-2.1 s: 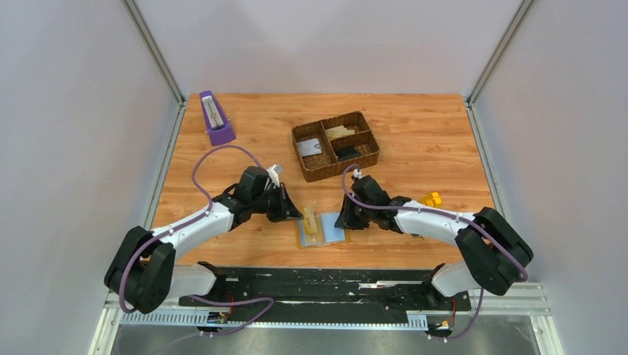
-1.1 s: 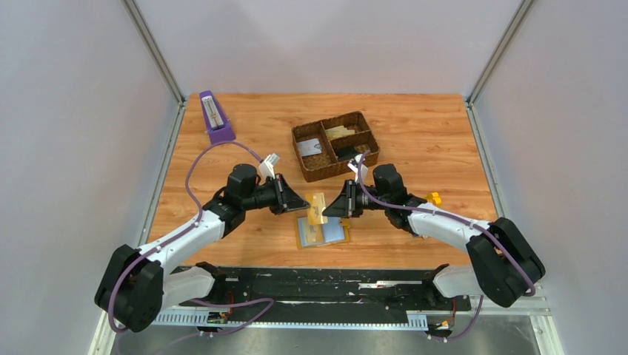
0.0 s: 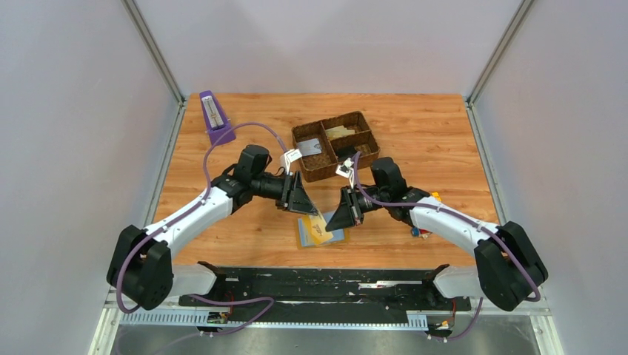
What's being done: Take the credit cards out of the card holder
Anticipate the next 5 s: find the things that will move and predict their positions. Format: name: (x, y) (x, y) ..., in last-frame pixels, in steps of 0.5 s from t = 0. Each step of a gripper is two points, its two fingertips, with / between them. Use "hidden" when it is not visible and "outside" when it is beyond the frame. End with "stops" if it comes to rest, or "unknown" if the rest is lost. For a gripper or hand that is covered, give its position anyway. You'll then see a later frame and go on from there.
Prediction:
gold credit card: (318, 228) (317, 230) (323, 215) (320, 196) (318, 188) (321, 180) (326, 171) (331, 154) (335, 137) (339, 124) (337, 128)
robot's left gripper: (313, 212)/(318, 212) (317, 214)/(317, 214) (318, 201)/(318, 201) (309, 181)/(309, 181) (305, 178)/(305, 178) (303, 175)/(303, 175) (296, 186)/(303, 175) (283, 187)/(300, 182) (267, 187)/(289, 191) stops
robot's right gripper: (325, 228)/(325, 228) (325, 229)/(326, 229) (326, 205)/(335, 204) (335, 195)/(341, 198) (327, 192)/(331, 195) (328, 193)/(329, 193) (338, 179)/(338, 180) (355, 138)/(355, 138) (354, 129)/(355, 129) stops

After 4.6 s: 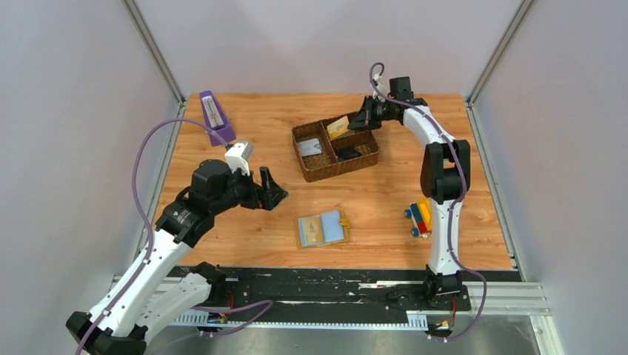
robot's left gripper: (264, 188)/(287, 192) (265, 188)/(288, 191) (266, 186)/(289, 189) (267, 185)/(290, 188) (268, 186)/(291, 188) (271, 191)/(293, 193) (277, 206)/(298, 205) (296, 223)/(301, 222) (301, 228)/(302, 228) stops
robot's right gripper: (351, 127)/(351, 127) (349, 129)/(349, 129) (347, 130)/(348, 130) (347, 127)/(348, 128) (347, 126)/(350, 128) (352, 114)/(359, 117) (335, 146)/(344, 148) (321, 214)/(328, 214) (313, 222)/(319, 223) stops

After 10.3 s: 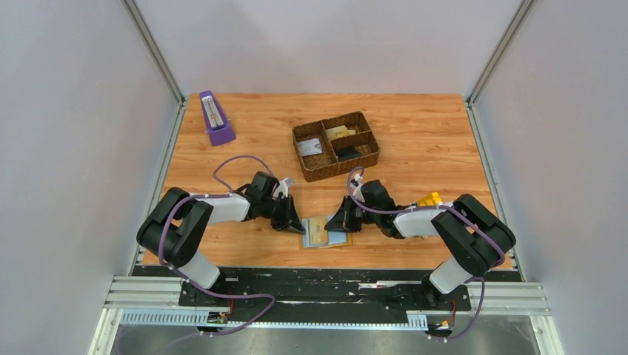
gold credit card: (319, 230) (328, 230) (333, 220) (332, 207) (332, 203) (333, 202) (331, 211) (328, 218) (327, 221) (336, 200) (352, 164)
robot's left gripper: (304, 232)/(304, 232) (304, 232)/(304, 232) (300, 232)/(305, 230) (308, 212)/(317, 209) (320, 206)/(325, 203) (326, 206)/(326, 206) (324, 216)/(324, 216) (321, 222)/(321, 222) (319, 224)/(320, 224) (307, 207)/(321, 211) (270, 192)/(293, 198)
robot's right gripper: (325, 227)/(326, 227) (334, 224)/(335, 224) (340, 217)/(341, 217) (339, 204)/(340, 205) (339, 203)/(340, 204) (339, 203)/(339, 205) (347, 195)/(352, 196) (339, 209)/(341, 208) (338, 213)/(338, 213) (344, 200)/(344, 200) (362, 160)/(363, 160)

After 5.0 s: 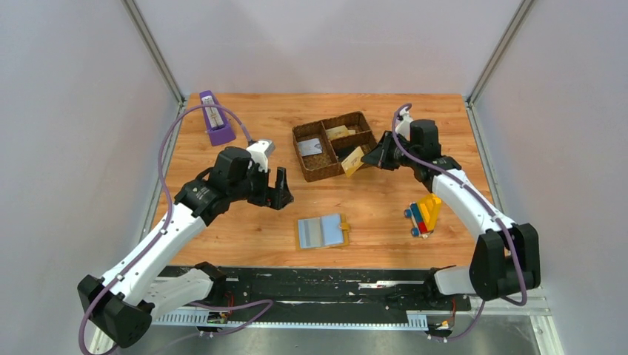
gold credit card: (353, 161) (352, 144) (347, 147) (344, 147) (346, 127) (346, 120) (343, 124) (340, 126) stops
robot's right gripper: (363, 158)/(364, 159) (361, 142)/(362, 142) (356, 144)/(357, 145) (354, 146)/(355, 146) (360, 132)/(360, 132) (357, 116)/(357, 117) (353, 121)/(354, 121) (350, 125)/(350, 125) stops

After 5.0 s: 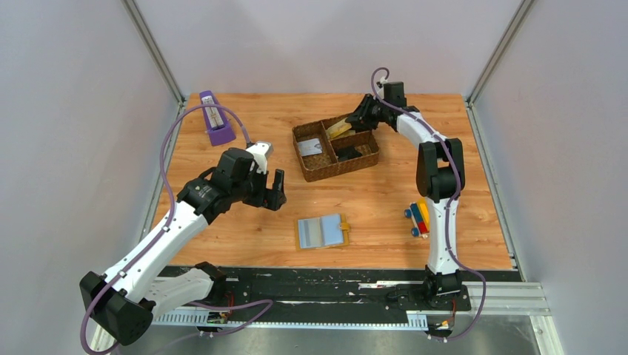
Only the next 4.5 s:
robot's left gripper: (260, 192)/(285, 199) (260, 193)/(285, 199) (268, 199)/(292, 204) (256, 200)/(282, 203) (240, 191)/(268, 196) (237, 190)/(265, 195) (239, 191)/(267, 195) (259, 208)/(281, 209) (286, 225)/(296, 225) (298, 229)/(303, 228)
robot's right gripper: (348, 121)/(352, 124) (349, 119)/(354, 122) (348, 122)/(354, 125) (315, 185)/(327, 187) (301, 223)/(319, 222) (302, 231)/(320, 229) (305, 232)/(320, 230) (308, 231)/(320, 230) (314, 229)/(322, 230) (320, 229)/(324, 230)

